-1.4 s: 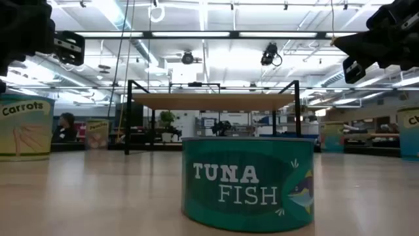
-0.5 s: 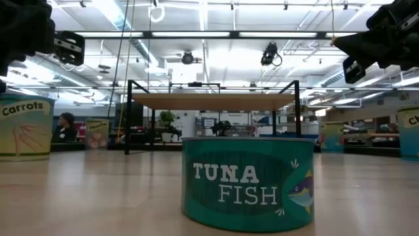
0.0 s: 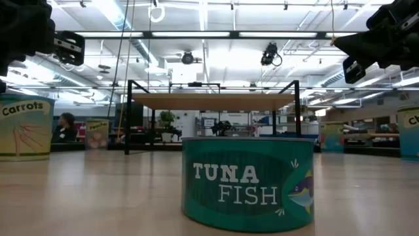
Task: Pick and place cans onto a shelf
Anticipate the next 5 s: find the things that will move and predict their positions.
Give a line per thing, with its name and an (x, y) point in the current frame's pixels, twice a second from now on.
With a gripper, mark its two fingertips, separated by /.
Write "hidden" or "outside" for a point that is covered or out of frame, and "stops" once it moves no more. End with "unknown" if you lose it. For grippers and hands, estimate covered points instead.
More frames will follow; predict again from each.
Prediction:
robot's right gripper: (334, 44)/(333, 45) (334, 44)/(333, 44) (334, 44)/(333, 44) (329, 47)/(328, 48) (322, 35)/(322, 35) (312, 28)/(312, 30) (252, 29)/(251, 44) (206, 31)/(204, 58) (213, 102)/(216, 118) (223, 124)/(235, 129) (218, 137)/(241, 141)

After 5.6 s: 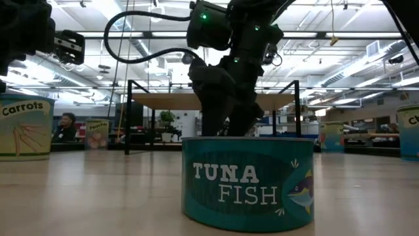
short orange can: hidden hidden hidden hidden hidden (209, 139) (209, 119) (209, 86) (209, 69) (209, 76) (209, 83)
robot's right gripper: (206, 143)/(227, 150) (205, 137)/(223, 145) (204, 131)/(214, 139) (221, 129)/(233, 135) (212, 144)/(224, 148) (216, 146)/(217, 146) (197, 72)/(197, 72) (206, 62)/(206, 62) (208, 63)/(207, 63) (207, 77)/(206, 77) (206, 84)/(205, 84)

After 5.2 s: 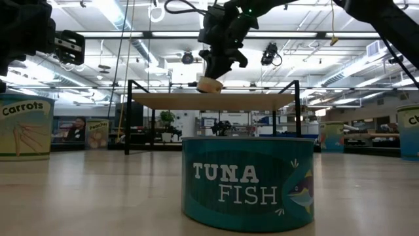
green tuna fish can: (248, 184) (248, 184) (248, 184) (248, 184) (248, 184) (248, 184) (244, 184) (237, 167) (238, 143) (232, 143) (215, 143)
robot's right gripper: (205, 84)/(203, 83) (204, 77)/(202, 77) (194, 38)/(193, 40) outside outside/(233, 48) (288, 16)/(210, 88) (327, 123)/(213, 128) (283, 117)/(189, 121) (246, 161)/(168, 152) (241, 103)/(179, 123) (214, 59)/(184, 84)

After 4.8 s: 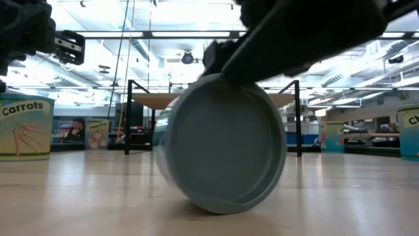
green tuna fish can: (220, 144) (208, 143) (187, 142) (158, 107) (173, 146) (174, 150) (173, 155) stops
robot's right gripper: (233, 71)/(187, 104) (256, 41)/(191, 72) (202, 112)/(176, 120) (166, 88)/(169, 114) (176, 130)/(190, 150) (172, 129)/(190, 154) (192, 107)/(206, 131) (220, 19)/(221, 54) outside/(184, 18) (157, 70)/(165, 75) (148, 129)/(172, 122)

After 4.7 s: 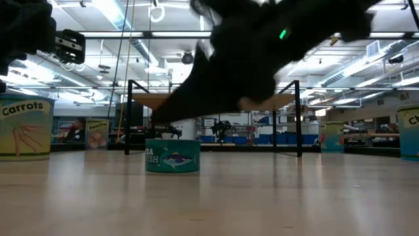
green tuna fish can: (173, 155) (174, 155) (174, 155) (173, 149) (186, 68) (202, 44) hidden hidden hidden hidden hidden
robot's right gripper: (157, 120)/(172, 109) (148, 134)/(172, 130) (161, 152)/(180, 144) (162, 153)/(178, 151) (177, 31)/(179, 45) (202, 44)/(204, 49) (205, 72)/(204, 76) (207, 95)/(207, 98) (209, 96)/(208, 100) (212, 90)/(211, 94) (224, 94)/(225, 95)

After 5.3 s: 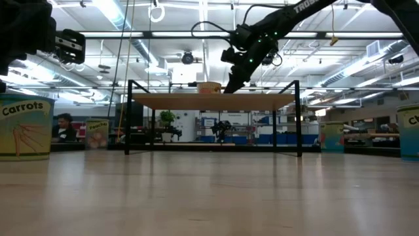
robot's right gripper: (222, 97)/(223, 96) (213, 73)/(213, 76) (203, 77)/(203, 84) (208, 87)/(209, 93) (211, 89)/(212, 95) (209, 88)/(211, 94) (207, 69)/(208, 76) (208, 5)/(205, 22) outside outside outside/(344, 17)

